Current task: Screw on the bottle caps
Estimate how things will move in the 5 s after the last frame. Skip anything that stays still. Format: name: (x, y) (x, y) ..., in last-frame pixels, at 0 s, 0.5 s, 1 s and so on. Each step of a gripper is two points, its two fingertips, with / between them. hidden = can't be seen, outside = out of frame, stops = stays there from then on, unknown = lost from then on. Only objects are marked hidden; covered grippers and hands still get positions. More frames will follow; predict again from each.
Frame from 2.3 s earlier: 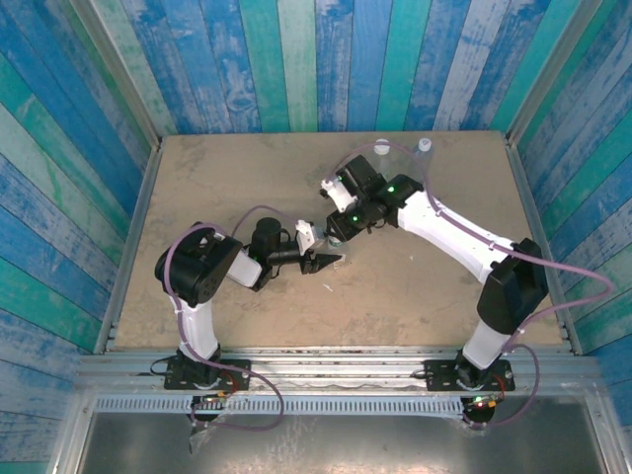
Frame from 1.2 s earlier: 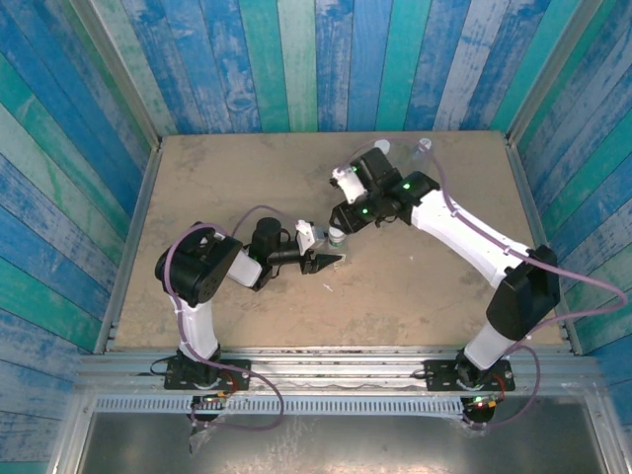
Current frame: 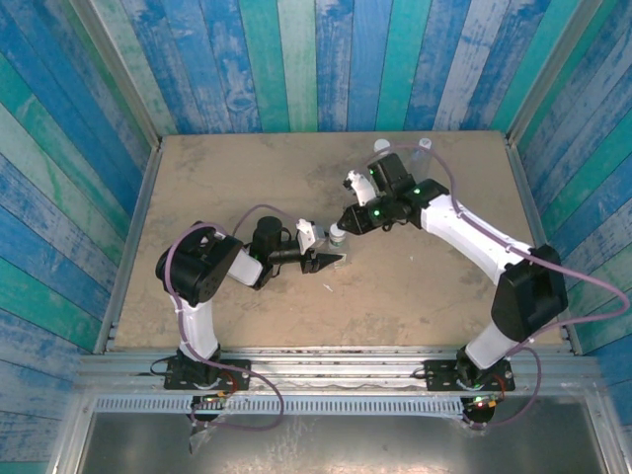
robot's right gripper: (339, 227)/(344, 225) (344, 235)/(352, 232) (338, 224)/(342, 223) (343, 237)/(349, 236) (350, 243)/(359, 222) (347, 246)/(348, 227) (339, 247)/(338, 230) (338, 246)/(338, 233) (337, 240)/(345, 230) (342, 241)/(356, 226) (343, 228)/(348, 223)

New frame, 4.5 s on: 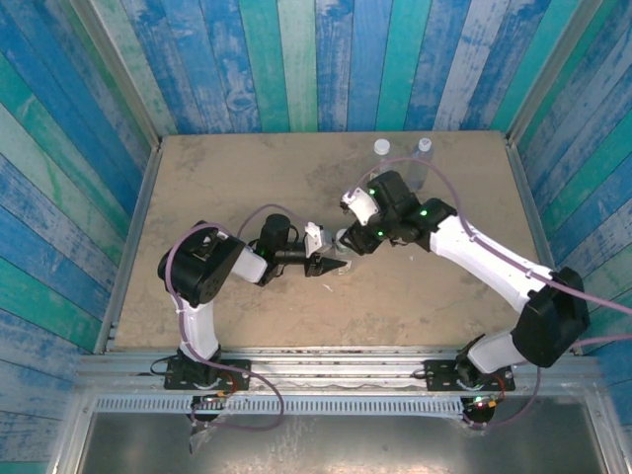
small clear bottle: (343, 255) (343, 256) (343, 256) (342, 256) (342, 255) (337, 252) (335, 254) (334, 257) (336, 265) stops
white bottle cap: (344, 236) (344, 237) (344, 237) (343, 237) (343, 236) (341, 234) (344, 237) (348, 242) (354, 250) stops
robot's left gripper: (343, 248)/(346, 264) (343, 248)/(345, 264) (343, 248)/(345, 264) (343, 248)/(345, 264) (342, 247)/(345, 266) (335, 249)/(340, 272) (337, 248)/(341, 267) (341, 252)/(344, 269) (344, 262)/(346, 280) stops
robot's right gripper: (342, 241)/(356, 226) (343, 228)/(349, 223) (346, 236)/(349, 233) (341, 253)/(352, 236) (336, 244)/(342, 233) (336, 240)/(342, 230) (334, 241)/(340, 231) (340, 244)/(349, 224) (356, 261)/(354, 238) (353, 261)/(351, 245) (354, 261)/(351, 245)

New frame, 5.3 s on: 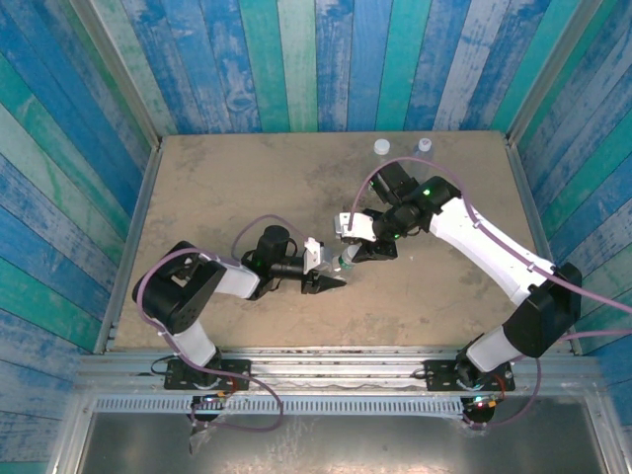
robot's left gripper: (344, 266)/(345, 284) (342, 258)/(345, 275) (345, 248)/(348, 267) (346, 258)/(347, 276) (347, 260)/(347, 279) (347, 259)/(347, 278) (347, 257)/(347, 276) (344, 248)/(347, 267) (346, 262)/(346, 281) stops
robot's right gripper: (354, 261)/(352, 246) (350, 251)/(354, 240) (342, 255)/(362, 243) (362, 260)/(366, 230) (358, 262)/(356, 241) (356, 265)/(354, 244) (354, 260)/(354, 245) (343, 250)/(356, 237) (356, 263)/(359, 238) (352, 265)/(352, 244) (354, 266)/(353, 249)

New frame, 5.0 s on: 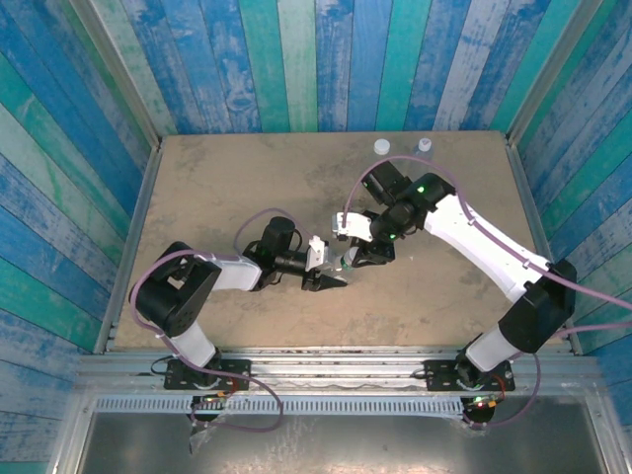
small clear bottle: (336, 265) (336, 265) (336, 265) (336, 258) (339, 244) (342, 236) (347, 233) (349, 230) (357, 219) (347, 211) (344, 210)
white bottle cap: (354, 256) (354, 256) (354, 255) (352, 245) (352, 232) (352, 222) (351, 214) (352, 211) (360, 198) (347, 192) (346, 191)
robot's left gripper: (348, 266)/(346, 285) (347, 265)/(346, 284) (347, 266)/(346, 284) (346, 257)/(347, 275) (345, 243)/(349, 261) (351, 230)/(355, 249) (352, 232)/(355, 250) (350, 227)/(356, 254) (328, 235)/(341, 265) (315, 235)/(332, 264) (304, 225)/(324, 250)
robot's right gripper: (354, 266)/(353, 249) (354, 267)/(353, 249) (354, 264)/(353, 249) (350, 252)/(353, 240) (347, 236)/(359, 226) (348, 226)/(367, 206) (342, 221)/(351, 209) (342, 220)/(349, 210) (354, 199)/(365, 190) (340, 196)/(350, 188) (336, 198)/(353, 184)

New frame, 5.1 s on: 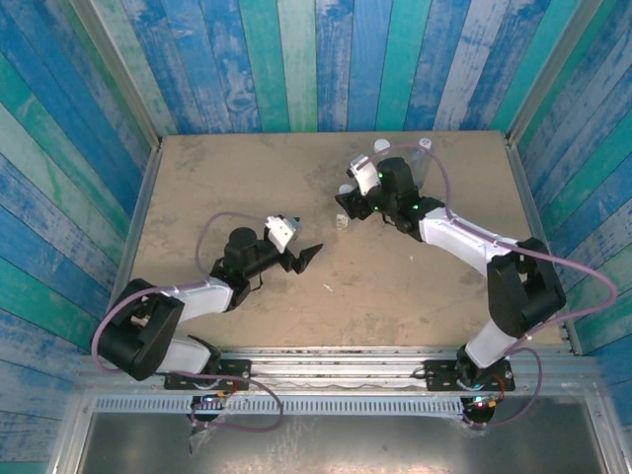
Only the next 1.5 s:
robot's left gripper: (300, 221)/(321, 246) (240, 202)/(273, 212) (208, 217)/(241, 218) (197, 214)/(230, 211)
robot's right gripper: (337, 198)/(356, 182) (396, 185)/(432, 175) (437, 221)/(473, 220) (429, 215)/(464, 213)

